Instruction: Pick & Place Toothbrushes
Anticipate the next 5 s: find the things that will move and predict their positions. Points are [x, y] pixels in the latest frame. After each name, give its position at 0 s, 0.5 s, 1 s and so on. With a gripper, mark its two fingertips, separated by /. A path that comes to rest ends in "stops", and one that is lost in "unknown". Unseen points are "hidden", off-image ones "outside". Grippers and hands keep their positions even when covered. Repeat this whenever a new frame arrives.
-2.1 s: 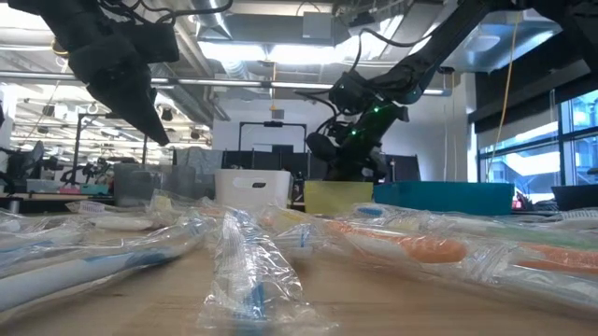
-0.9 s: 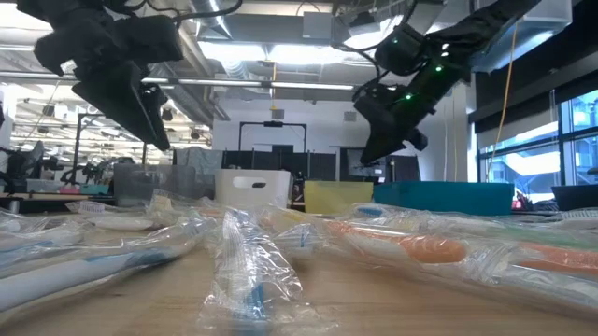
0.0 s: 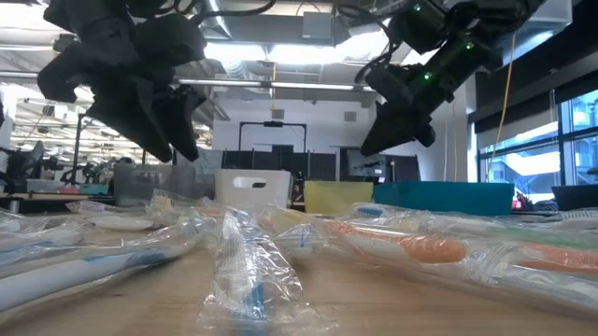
wrapped orange toothbrush: [217, 214] [217, 214] [217, 212] [217, 210] [218, 199] [230, 152] [265, 107] [283, 67] [304, 52] [317, 50] [320, 50]
robot's left gripper: [194, 160]/[171, 161] [192, 199]/[168, 205] [189, 209]/[169, 217] [177, 214]/[171, 216] [176, 209]/[174, 209] [189, 163]/[188, 163] [239, 133]/[238, 133] [267, 92]/[267, 91] [292, 85]/[292, 84] [311, 91]/[311, 90] [311, 91]/[311, 90]
robot's right gripper: [361, 153]/[363, 154] [362, 152]/[362, 152] [361, 152]/[363, 153] [362, 152]/[362, 152] [361, 152]/[363, 153] [365, 152]/[366, 152] [362, 137]/[363, 137] [329, 79]/[329, 80] [319, 50]/[320, 57] [314, 39]/[317, 51] [321, 69]/[325, 75]

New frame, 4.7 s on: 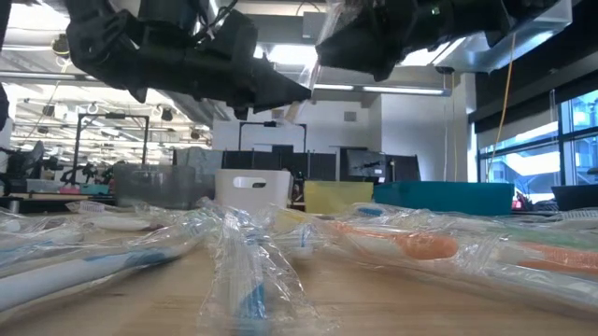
wrapped orange toothbrush: [320, 50] [321, 49] [320, 49] [319, 51] [322, 54] [329, 63] [335, 73] [340, 77] [339, 129] [337, 171] [330, 177]
robot's left gripper: [309, 95]/[310, 95] [311, 90]/[311, 89] [312, 90]/[312, 89] [311, 97]/[311, 96] [308, 107]/[310, 101] [289, 111]/[293, 105] [241, 140]/[242, 137] [231, 146]/[232, 144] [225, 149]/[226, 146] stops
robot's right gripper: [317, 53]/[319, 63] [314, 51]/[318, 59] [313, 52]/[315, 58] [315, 58]/[315, 59] [317, 68]/[317, 68] [325, 81]/[325, 82] [332, 75]/[332, 76] [340, 79]/[340, 80] [329, 124]/[329, 125] [329, 156]/[330, 157] [330, 176]/[331, 176]

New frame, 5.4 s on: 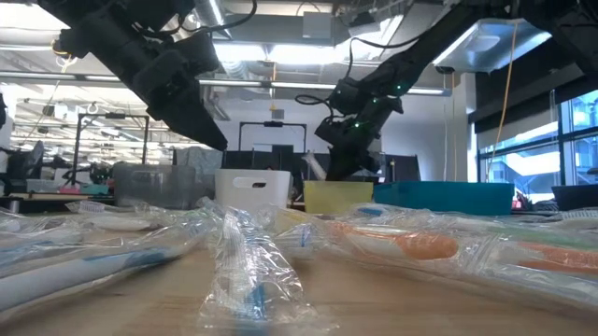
wrapped blue toothbrush: [98, 266] [98, 266] [98, 266] [98, 266] [98, 266] [98, 266] [98, 266] [98, 266] [98, 266] [98, 266] [103, 278]
robot's left gripper: [225, 149]/[225, 145] [225, 149]/[225, 145] [225, 149]/[225, 145] [217, 156]/[216, 153] [210, 159]/[202, 155] [186, 152]/[155, 140] [181, 109]/[136, 90] [168, 133]/[111, 120] [113, 163]/[6, 148] [92, 249]/outside [73, 260]/outside
robot's right gripper: [326, 183]/[328, 184] [331, 188]/[332, 189] [331, 189]/[335, 190] [332, 164]/[339, 169] [331, 152]/[334, 156] [342, 159]/[343, 161] [361, 145]/[362, 148] [371, 141]/[371, 145] [363, 135]/[364, 141] stops

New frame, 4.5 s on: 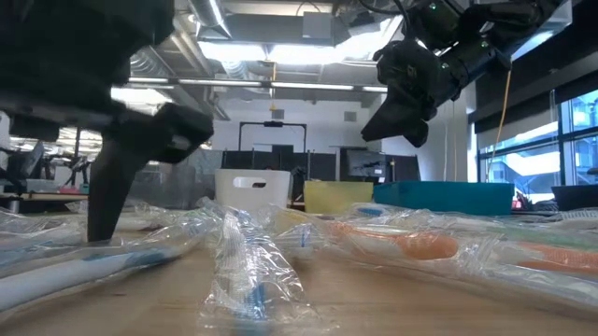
wrapped blue toothbrush: [28, 245] [34, 255] [42, 259] [85, 217] [174, 153] [239, 125] [261, 124] [266, 123] [263, 136] [257, 163] [258, 179]
wrapped blue toothbrush: [98, 266] [103, 279] [133, 283] [143, 283] stops
robot's left gripper: [89, 254]/outside [70, 261]/outside [49, 264]/[17, 267] [58, 214]/[45, 215] [159, 151]/[154, 150] [226, 131]/[224, 131] [262, 124]/[262, 124] [261, 122]/[262, 122] [263, 142]/[264, 141] [257, 166]/[259, 166] [254, 185]/[256, 184]
robot's right gripper: [362, 135]/[363, 138] [362, 135]/[363, 138] [362, 135]/[363, 139] [362, 134]/[363, 139] [364, 130]/[364, 132] [386, 141]/[386, 142] [418, 158]/[416, 160] [413, 162]/[413, 162] stops

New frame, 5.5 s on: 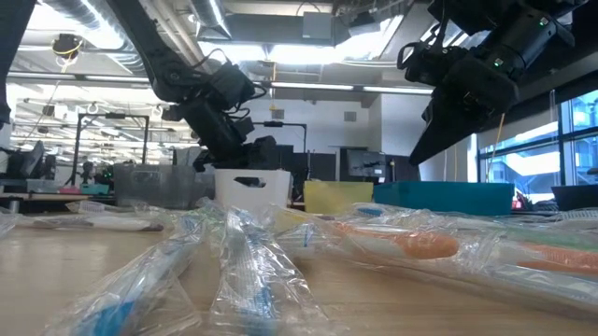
wrapped blue toothbrush: [519, 220] [519, 220] [519, 220] [519, 220] [519, 220] [519, 220] [519, 220] [518, 220] [514, 219] [466, 197] [434, 150]
robot's left gripper: [252, 185]/[258, 184] [257, 181]/[268, 179] [266, 164]/[275, 162] [262, 144]/[269, 142] [243, 152]/[246, 151] [240, 143]/[240, 140] [239, 140]/[240, 138] [239, 140]/[240, 138] [239, 140]/[242, 138] [239, 141]/[245, 138] [270, 133]/[277, 128]
robot's right gripper: [410, 164]/[410, 164] [412, 165]/[411, 166] [419, 169]/[418, 170] [464, 170]/[464, 170] [492, 178]/[492, 179] [501, 193]/[503, 196] [504, 216]/[506, 217] [515, 235]/[518, 236] [509, 234]/[510, 234] [470, 205]/[470, 206] [424, 142]/[424, 143]

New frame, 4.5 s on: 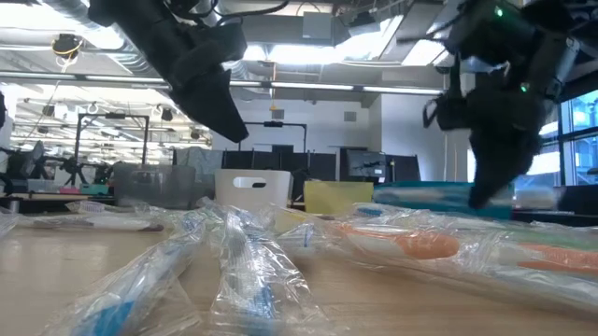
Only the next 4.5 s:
wrapped blue toothbrush: [466, 197] [434, 150] [402, 104] [378, 81] [361, 74] [344, 67] [339, 66] [335, 71] [297, 79] [262, 97]
robot's left gripper: [239, 141]/[245, 138] [270, 133]/[277, 128] [314, 125]/[325, 117] [330, 76]/[336, 59] [333, 44]/[337, 21] [332, 38]/[336, 23] [333, 33]/[334, 31] [333, 37]/[334, 35] [299, 51]/[299, 50] [264, 80]/[265, 80]
robot's right gripper: [470, 205]/[470, 206] [424, 142]/[424, 143] [397, 113]/[397, 114] [377, 59]/[376, 62] [346, 65]/[346, 67] [337, 78]/[337, 80] [337, 81]/[338, 83] [338, 83]/[340, 93] [357, 85]/[361, 101] [359, 91]/[362, 105]

